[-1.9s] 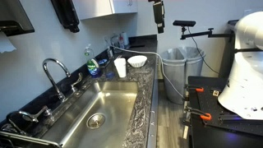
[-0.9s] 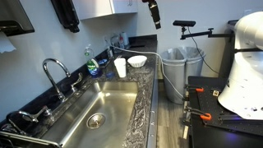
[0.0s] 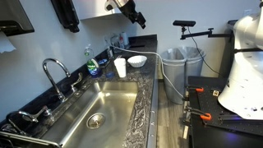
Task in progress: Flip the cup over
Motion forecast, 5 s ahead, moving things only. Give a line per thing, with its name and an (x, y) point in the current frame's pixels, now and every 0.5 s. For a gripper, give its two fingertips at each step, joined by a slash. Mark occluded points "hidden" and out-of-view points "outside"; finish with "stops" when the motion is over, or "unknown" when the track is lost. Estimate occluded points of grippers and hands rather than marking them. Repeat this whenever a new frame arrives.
gripper: (134, 23)/(143, 28) (126, 25)/(137, 29) (124, 28)/(136, 33) (122, 33)/(135, 36) (115, 46)/(126, 48) (112, 56)/(123, 57) (113, 63)/(124, 63) (116, 66)/(126, 66) (116, 68)/(126, 68) (117, 74)/(127, 75) (118, 74)/(127, 75)

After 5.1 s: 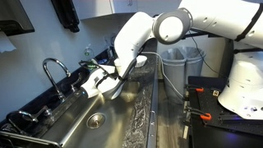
gripper: (118, 73)/(127, 75) (118, 73)/(127, 74) (118, 72)/(126, 73) (118, 71)/(126, 71) (118, 70)/(126, 71) (119, 70)/(125, 70) (119, 67)/(125, 68) (116, 68)/(122, 69) (113, 67)/(119, 69) (112, 69)/(118, 70) (113, 68)/(120, 68)

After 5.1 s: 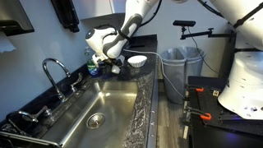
gripper: (113, 68)/(120, 68) (111, 68)/(119, 68) (110, 68)/(118, 69) (107, 70)/(115, 72) (109, 67)/(116, 70) (112, 64)/(118, 67) (112, 62)/(118, 66) (114, 62)/(121, 66) (111, 62)/(118, 65) (110, 66)/(118, 68) (112, 64)/(120, 66)

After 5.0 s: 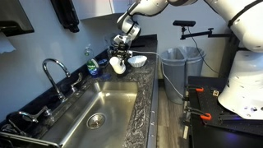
white foam cup: (118, 65) (120, 60) (116, 59) (114, 60) (113, 61) (114, 63) (114, 63) (117, 67) (118, 70) stops
gripper: (112, 64)/(120, 66) (115, 57)/(123, 59) (111, 56)/(119, 57) (109, 57)/(116, 58) (108, 59)/(115, 60) (108, 61)/(116, 62) (109, 60)/(116, 61) (109, 59)/(117, 60) (108, 57)/(118, 59) (108, 53)/(117, 55) (107, 47)/(116, 49)

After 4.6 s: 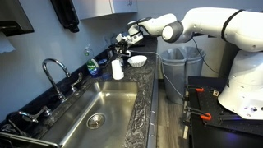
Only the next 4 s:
gripper: (108, 51)/(117, 53) (106, 46)/(115, 49) (102, 49)/(111, 52) (100, 52)/(110, 54) (96, 54)/(107, 56) (93, 57)/(105, 59) (90, 57)/(102, 60) (87, 55)/(98, 58) (88, 55)/(99, 58)

